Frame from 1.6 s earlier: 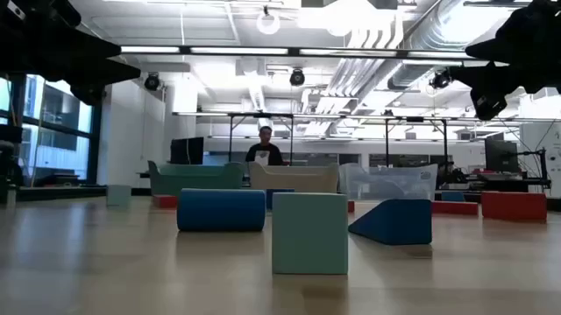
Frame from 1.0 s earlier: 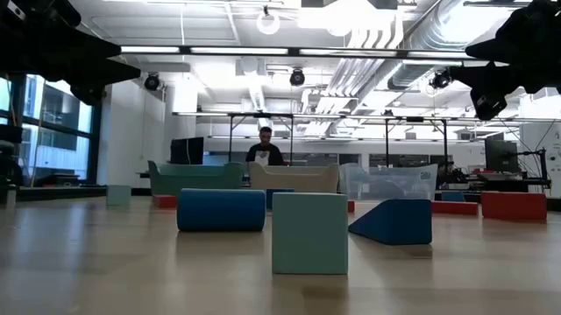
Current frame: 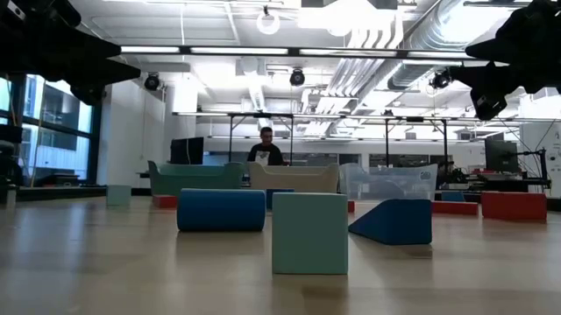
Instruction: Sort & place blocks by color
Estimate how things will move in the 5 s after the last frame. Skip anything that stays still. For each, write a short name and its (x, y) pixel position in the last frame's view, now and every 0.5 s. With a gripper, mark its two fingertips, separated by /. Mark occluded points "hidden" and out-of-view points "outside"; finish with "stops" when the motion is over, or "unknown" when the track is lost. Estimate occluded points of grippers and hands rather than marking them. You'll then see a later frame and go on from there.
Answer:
robot's right gripper: (463, 56)/(449, 74) (463, 56)/(449, 74) (463, 56)/(449, 74) (463, 56)/(449, 74) (463, 56)/(449, 74) (457, 44)/(445, 65) (449, 13)/(440, 36) outside/(440, 9) (433, 42)/(437, 61) (430, 98)/(433, 108) (419, 143)/(425, 147)

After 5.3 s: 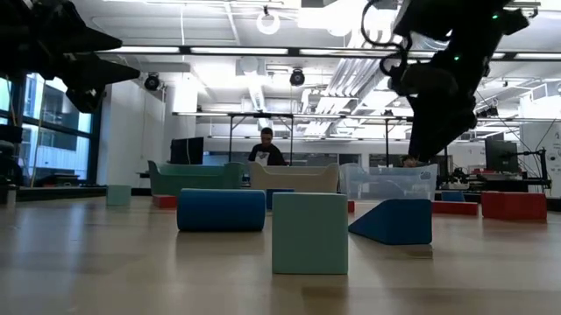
flat red block: (444, 207) (444, 207) (444, 207) (444, 207) (444, 207) (444, 207) (441, 204) (417, 183) (370, 139) (351, 113) (367, 123)
robot's right gripper: (410, 158)/(420, 163) (404, 156)/(414, 163) (404, 148)/(413, 154) (412, 163)/(422, 168) (411, 180)/(419, 183) (424, 210)/(431, 208) (428, 212)/(433, 212) (389, 182)/(396, 183) (335, 127)/(342, 129) (338, 107)/(344, 107) (363, 121)/(369, 119)

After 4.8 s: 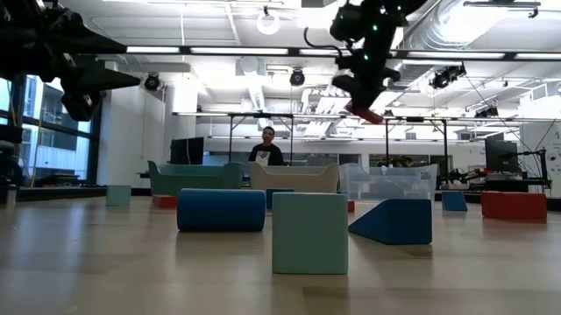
flat red block: (364, 114) (372, 137) (380, 159) (382, 168) (385, 176) (387, 185) (386, 191) (385, 197) stops
robot's left gripper: (134, 72)/(127, 53) (134, 72)/(128, 53) (134, 72)/(128, 53) (134, 72)/(128, 53) (134, 72)/(128, 53) (134, 72)/(128, 53) (134, 72)/(128, 53) (136, 63)/(131, 41) (137, 39)/(131, 18) (126, 23)/(121, 5) (132, 37)/(134, 20)
robot's right gripper: (356, 115)/(362, 114) (364, 136)/(369, 135) (372, 161)/(377, 160) (376, 180)/(381, 178) (379, 187)/(384, 185) (378, 188)/(383, 187) (376, 189)/(384, 186) (379, 178)/(388, 176) (366, 148)/(375, 147) (344, 114)/(353, 113) (331, 98)/(342, 98)

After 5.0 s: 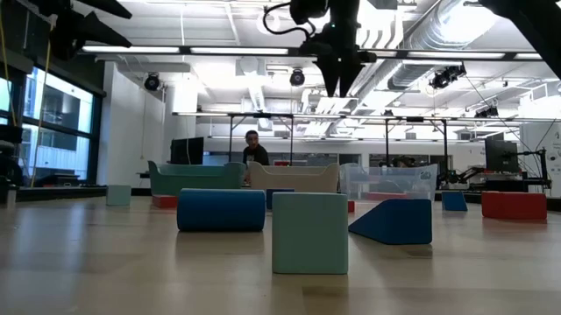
robot's left gripper: (132, 37)/(134, 20) (141, 54)/(148, 43) (164, 73)/(172, 66) (174, 86)/(190, 73) (149, 121)/(168, 113) (127, 151)/(148, 149) (118, 160)/(140, 159) (116, 166)/(138, 166) (109, 182)/(131, 183) (106, 191)/(129, 193) (122, 191)/(125, 192)

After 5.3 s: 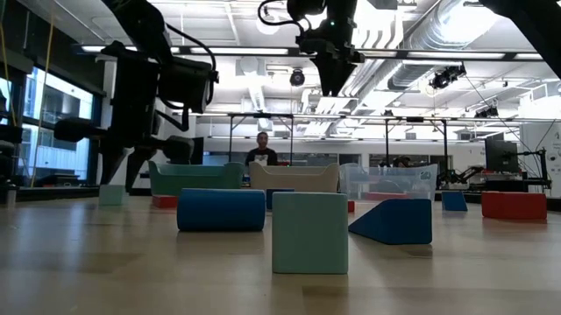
mint green cube: (113, 195) (116, 195) (134, 184) (166, 133) (183, 127) (191, 151) hidden hidden hidden hidden hidden
robot's left gripper: (126, 192)/(126, 192) (128, 190)/(128, 190) (146, 179)/(146, 179) (176, 125)/(176, 125) (201, 98)/(201, 98) (201, 140)/(201, 140) (195, 171)/(195, 171) (192, 177)/(192, 177) (189, 177)/(195, 177) (190, 174)/(198, 175) (198, 143)/(207, 141)
robot's right gripper: (326, 97)/(334, 97) (326, 97)/(334, 97) (324, 96)/(332, 97) (324, 96)/(332, 97) (324, 96)/(334, 98) (323, 96)/(335, 97) (322, 96)/(335, 97) (322, 96)/(335, 97) (317, 91)/(330, 93) (311, 80)/(323, 84) (321, 68)/(335, 74)

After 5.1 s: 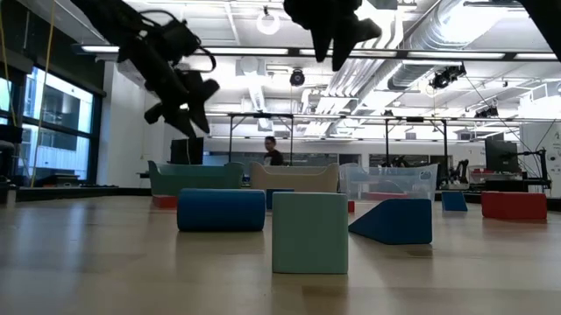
blue wedge block: (395, 222) (395, 222) (395, 222) (395, 222) (395, 222) (395, 222) (395, 222) (395, 222) (387, 215) (343, 178) (300, 136)
robot's left gripper: (200, 135)/(208, 132) (199, 100)/(207, 96) (190, 107)/(197, 103) stops
robot's right gripper: (322, 63)/(336, 71) (337, 47)/(354, 57) (378, 28)/(402, 40) (365, 61)/(395, 75) (379, 146)/(415, 157) (379, 175)/(417, 184) (374, 193)/(410, 200) (352, 191)/(404, 204) (375, 230)/(421, 236) (347, 201)/(369, 206) (284, 129)/(296, 134)

